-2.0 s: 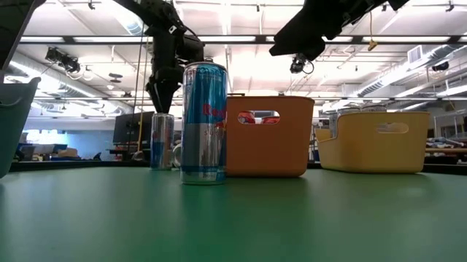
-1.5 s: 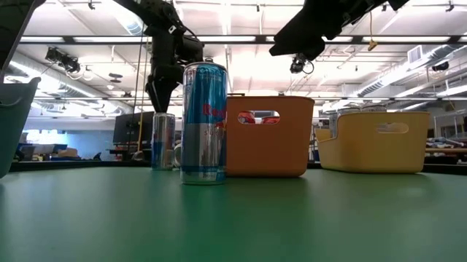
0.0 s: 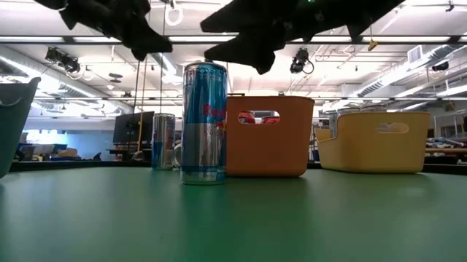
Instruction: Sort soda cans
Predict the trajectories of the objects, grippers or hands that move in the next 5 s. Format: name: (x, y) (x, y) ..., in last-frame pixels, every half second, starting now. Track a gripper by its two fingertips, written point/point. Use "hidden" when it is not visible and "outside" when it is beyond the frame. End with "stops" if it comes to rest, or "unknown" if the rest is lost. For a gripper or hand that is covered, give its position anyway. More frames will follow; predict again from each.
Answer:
blue Red Bull can: (204, 123) (203, 122) (198, 123) (197, 123) (196, 123) (195, 124) (195, 124) (195, 124) (195, 124) (194, 118) (196, 86)
robot's left gripper: (172, 50)/(171, 47) (156, 35)/(152, 31) (147, 38)/(144, 34) (142, 37)/(138, 34) (123, 49)/(118, 45) (113, 46)/(107, 42) (51, 56)/(45, 51) (21, 49)/(20, 48) (21, 48)/(19, 47) outside outside
robot's right gripper: (202, 32)/(206, 57) (188, 64)/(200, 86) (187, 61)/(198, 83) (190, 53)/(199, 77) (188, 53)/(199, 76) (192, 58)/(201, 81) (194, 65)/(202, 83) (193, 62)/(201, 82) (179, 75)/(191, 95) (184, 80)/(191, 92) (182, 43)/(189, 56)

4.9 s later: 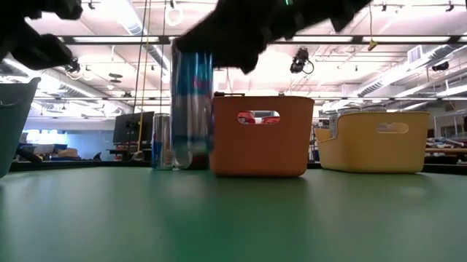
blue Red Bull can: (192, 95) (213, 47) (235, 24) (201, 48) (152, 82) (112, 110) (110, 116) (108, 122) (107, 126) stops
teal plastic bin: (9, 125) (31, 134) (56, 133) (61, 132) stops
robot's left gripper: outside (75, 111)/(74, 111) (156, 94)/(156, 94) (150, 39)/(150, 39) (132, 33)/(132, 33) (131, 33)/(131, 33) (131, 33)/(131, 33) (131, 33)/(131, 33) (132, 36)/(132, 36) (127, 32)/(128, 31) (126, 33)/(126, 33)
robot's right gripper: (180, 49)/(186, 63) (197, 6)/(202, 21) outside/(233, 7) outside outside/(115, 11) (96, 62)/(111, 74) (97, 73)/(114, 85) (99, 68)/(117, 81) (153, 19)/(169, 31) (152, 86)/(173, 93) (151, 110)/(173, 115)

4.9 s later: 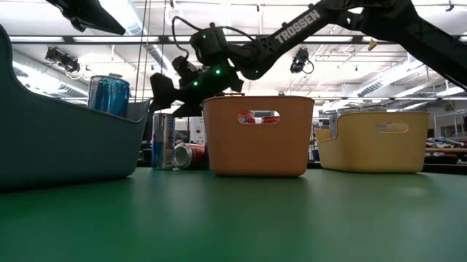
silver and blue Red Bull can: (163, 141) (163, 141) (163, 141) (163, 141) (153, 130) (115, 69) (85, 20) (93, 17) (120, 8) (84, 18) (56, 78)
robot's left gripper: (126, 33)/(126, 33) (125, 34)/(125, 33) (125, 34)/(125, 34) (125, 34)/(125, 34) (124, 36)/(124, 36) (119, 15)/(119, 14) (113, 7)/(113, 7) (112, 20)/(112, 20) (104, 32)/(104, 32) (107, 33)/(107, 33) (108, 33)/(108, 33)
robot's right gripper: (151, 110)/(173, 115) (155, 114)/(173, 118) (155, 107)/(174, 110) (153, 117)/(171, 119) (149, 115)/(161, 117) (123, 25)/(135, 34) outside outside/(101, 7) outside outside (31, 16)/(57, 37)

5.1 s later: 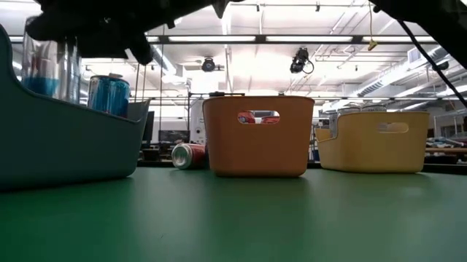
silver and blue Red Bull can: (50, 90) (55, 114) (61, 116) stops
robot's left gripper: (108, 33)/(108, 33) (108, 33)/(108, 33) (108, 33)/(108, 33) (129, 20)/(129, 20) (176, 34)/(176, 34) (202, 74)/(202, 74) (207, 102)/(209, 100) (213, 116)/(218, 111) (217, 122)/(223, 117) (212, 118)/(218, 115) (210, 120)/(216, 117)
robot's right gripper: (33, 26)/(59, 45) (37, 64)/(64, 79) (34, 70)/(76, 91) outside/(95, 20) outside/(206, 8) (238, 66)/(235, 75) (252, 89)/(249, 97) (257, 65)/(254, 74) stops

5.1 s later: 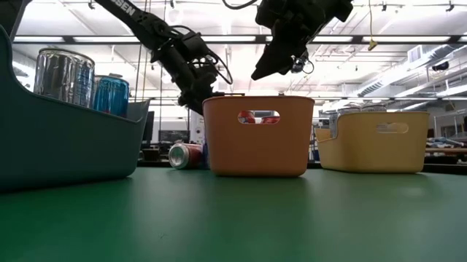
silver and blue Red Bull can: (213, 143) (213, 143) (213, 143) (213, 143) (213, 143) (213, 143) (214, 143) (208, 116) (176, 73) (129, 41) (89, 61)
robot's left gripper: (211, 119)/(217, 116) (208, 113)/(212, 112) (210, 111)/(216, 107) (205, 120)/(212, 119) (207, 120)/(213, 119) (214, 125)/(219, 123) (215, 131)/(219, 131) (211, 110)/(215, 109) (185, 61)/(190, 55) (127, 29)/(135, 20) (91, 51)/(99, 42)
robot's right gripper: (257, 68)/(253, 77) (257, 68)/(254, 77) (262, 77)/(258, 85) (262, 73)/(257, 81) (261, 73)/(256, 81) (258, 70)/(254, 79) (257, 68)/(252, 76) (256, 67)/(251, 75) (252, 63)/(248, 72) (243, 49)/(239, 59) (235, 41)/(233, 52)

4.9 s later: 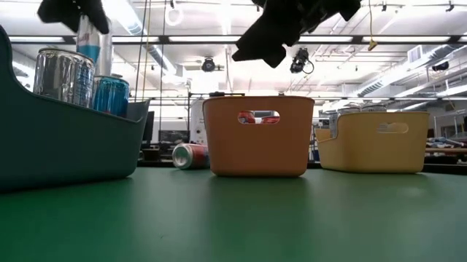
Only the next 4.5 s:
silver and blue Red Bull can: (94, 56) (71, 79) (59, 104) (53, 116) (50, 121) stops
robot's left gripper: (96, 45)/(106, 35) (78, 60)/(81, 50) (63, 88)/(62, 83) (67, 102)/(67, 98) (60, 106)/(57, 98) (70, 86)/(68, 78) (114, 55)/(122, 48) (173, 82)/(184, 77) (190, 133)/(203, 132) (192, 153)/(205, 154)
robot's right gripper: (237, 46)/(235, 56) (233, 34)/(231, 46) (232, 28)/(230, 41) (230, 23)/(228, 36) (230, 21)/(228, 34) (229, 20)/(227, 33) (229, 20)/(227, 33) (234, 31)/(232, 43) (234, 39)/(233, 49) (236, 42)/(235, 52)

